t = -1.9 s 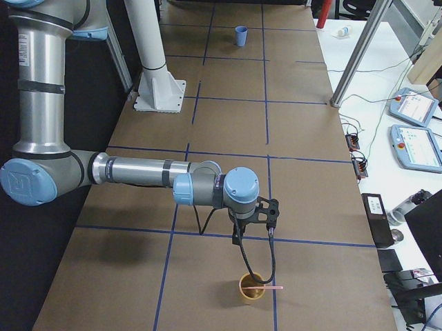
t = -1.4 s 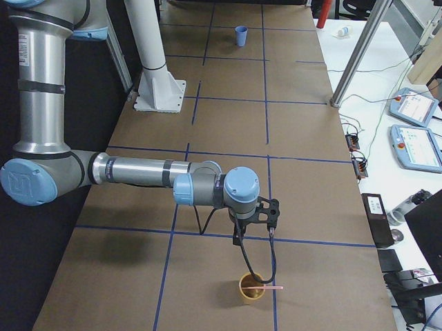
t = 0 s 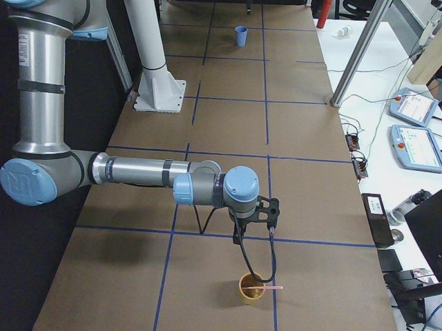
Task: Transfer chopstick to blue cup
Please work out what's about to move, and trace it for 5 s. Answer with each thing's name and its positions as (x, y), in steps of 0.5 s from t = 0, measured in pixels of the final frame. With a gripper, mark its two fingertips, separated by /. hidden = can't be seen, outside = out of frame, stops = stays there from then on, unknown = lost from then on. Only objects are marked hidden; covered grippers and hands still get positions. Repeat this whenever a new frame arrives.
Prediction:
blue cup: (241, 36) (241, 36) (241, 36) (241, 37) (241, 44) (242, 51) (242, 61) (241, 74) (241, 87) stops
robot's left gripper: (248, 10)/(248, 15) (241, 21)/(241, 26) (239, 26)/(238, 30) (239, 30)/(239, 31) (241, 30)/(241, 30) (246, 30)/(247, 30) (238, 60)/(238, 60) (241, 76)/(241, 76) (240, 80)/(241, 80) (240, 79)/(241, 82) (245, 66)/(247, 72)
robot's right gripper: (244, 213)/(240, 238) (245, 213)/(240, 238) (245, 213)/(240, 238) (245, 213)/(240, 238) (245, 211)/(241, 236) (247, 206)/(243, 231) (247, 207)/(243, 232) (251, 203)/(247, 227) stops

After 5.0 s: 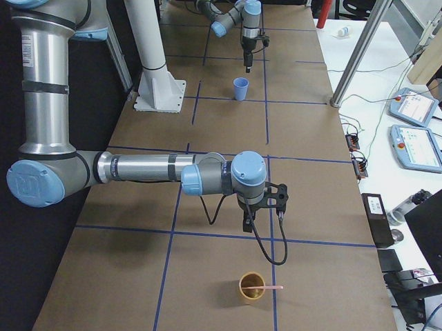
pink chopstick: (262, 288) (262, 288) (262, 288) (262, 288) (262, 288) (263, 287) (265, 287) (267, 286) (268, 276) (269, 264) (273, 218)
robot's left gripper: (245, 66)/(247, 72) (249, 40)/(248, 46) (251, 24)/(249, 30) (253, 17)/(250, 24) stops
robot's right gripper: (253, 202)/(250, 226) (248, 222)/(245, 248) (252, 254)/(252, 283) (267, 264)/(269, 295) (274, 270)/(276, 301) (272, 274)/(273, 302) (274, 276)/(275, 296) (280, 283)/(281, 290) (290, 276)/(290, 279) (290, 262)/(290, 265) (306, 214)/(306, 217)

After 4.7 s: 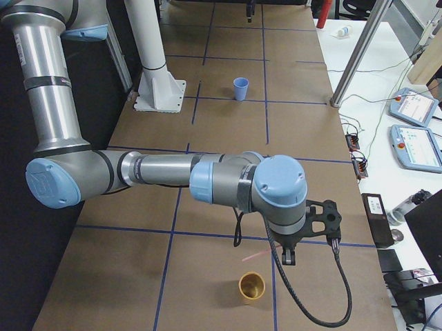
pink chopstick: (265, 252) (279, 190) (291, 131) (276, 102) (261, 74) (255, 62) (254, 64) (252, 71) (250, 78) stops
robot's left gripper: (252, 15)/(249, 22) (252, 14)/(250, 21) (259, 6)/(255, 13) outside/(259, 3) outside/(256, 3) stops
robot's right gripper: (291, 247)/(291, 251) (316, 186)/(316, 189) (314, 120)/(314, 122) (298, 70)/(298, 71) (277, 48)/(276, 49) (266, 50)/(266, 50) (267, 52)/(267, 53) (262, 60)/(262, 61) (258, 56)/(259, 63) (269, 63)/(270, 75) (269, 112)/(275, 128)

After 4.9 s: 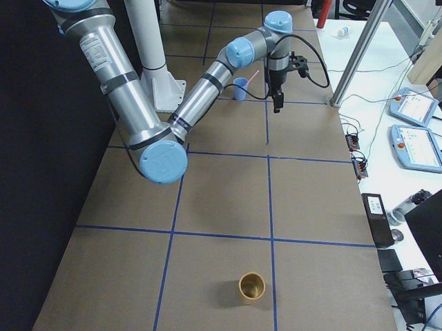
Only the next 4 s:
robot's left gripper: outside/(255, 1) outside outside/(251, 0) outside outside stops
robot's right gripper: (271, 95)/(276, 111) (257, 160)/(264, 181) (251, 204)/(257, 228) (248, 206)/(251, 230) (246, 205)/(248, 230) (246, 205)/(248, 230) (246, 206)/(248, 230) (246, 212)/(248, 237) (247, 213)/(248, 239)

